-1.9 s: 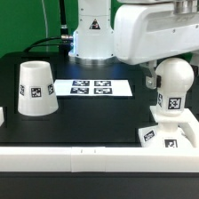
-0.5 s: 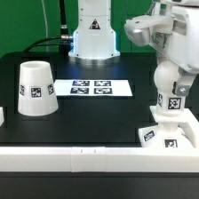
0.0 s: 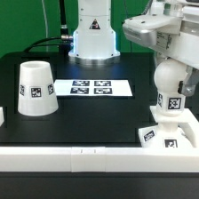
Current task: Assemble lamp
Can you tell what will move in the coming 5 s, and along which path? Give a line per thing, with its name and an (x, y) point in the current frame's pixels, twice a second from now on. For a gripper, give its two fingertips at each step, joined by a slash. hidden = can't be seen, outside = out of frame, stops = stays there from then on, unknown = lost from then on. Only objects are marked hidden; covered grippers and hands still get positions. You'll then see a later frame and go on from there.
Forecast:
gripper: (184, 92)/(163, 80) (182, 92)/(163, 81) (173, 92)/(168, 81) (161, 91)/(176, 82) (157, 89)/(183, 83) (152, 87)/(188, 85) (153, 84)/(190, 88) (156, 83)/(189, 89) (162, 82)/(188, 91) (160, 82)/(193, 92) (156, 84)/outside

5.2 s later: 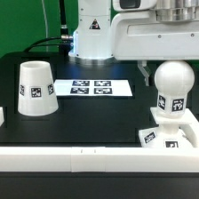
white lamp bulb: (174, 89) (174, 89) (174, 89) (174, 89) (174, 89) (174, 89) (174, 89) (174, 89) (174, 90) (172, 89) (169, 86)
white lamp base: (168, 135) (168, 135) (168, 135) (168, 135) (168, 135) (168, 135) (168, 135) (169, 135) (168, 135) (165, 135) (158, 132)
gripper: (156, 85)/outside (156, 87)/outside (157, 90)/(193, 81) (165, 91)/(185, 80) (175, 91)/(176, 79) (184, 92)/(170, 79) (189, 92)/(163, 80) (183, 91)/(160, 81) (176, 91)/(165, 81) (164, 90)/(171, 80) (158, 86)/(176, 79)

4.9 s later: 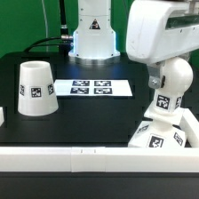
white lamp bulb: (171, 86) (159, 85) (152, 84) stops
white lamp base: (160, 132) (152, 131) (148, 130) stops
gripper: (159, 86)/(175, 79) (155, 86)/(179, 79) (131, 76)/(156, 69) (102, 75)/(127, 68) (102, 75)/(127, 68) (62, 56)/(87, 49) (55, 57)/(80, 49) (51, 53)/(74, 47) (38, 58)/(60, 51) (37, 71)/(58, 62) (40, 71)/(55, 64)

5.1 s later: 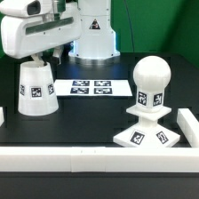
white conical lamp shade: (38, 89) (39, 86) (52, 83) (77, 72) (91, 56) (99, 43) (120, 25) (151, 29) (163, 53) (158, 72) (153, 81)
gripper: (41, 70)/(54, 65) (47, 67)/(49, 67) (51, 68)/(53, 67) (84, 53)/(86, 52) (108, 29)/(110, 28) (108, 26)/(110, 26) outside outside (178, 22)/(180, 21) (172, 44)/(174, 43) (167, 52)/(169, 51)

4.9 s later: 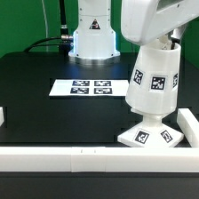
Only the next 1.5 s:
white lamp bulb: (156, 83) (148, 86) stops
white lamp base: (151, 128) (144, 131) stops
white conical lamp shade: (155, 79) (147, 90) stops
gripper: (169, 51)/(170, 50) (158, 53)/(177, 42) (158, 38)/(183, 28) (157, 40)/(183, 30)

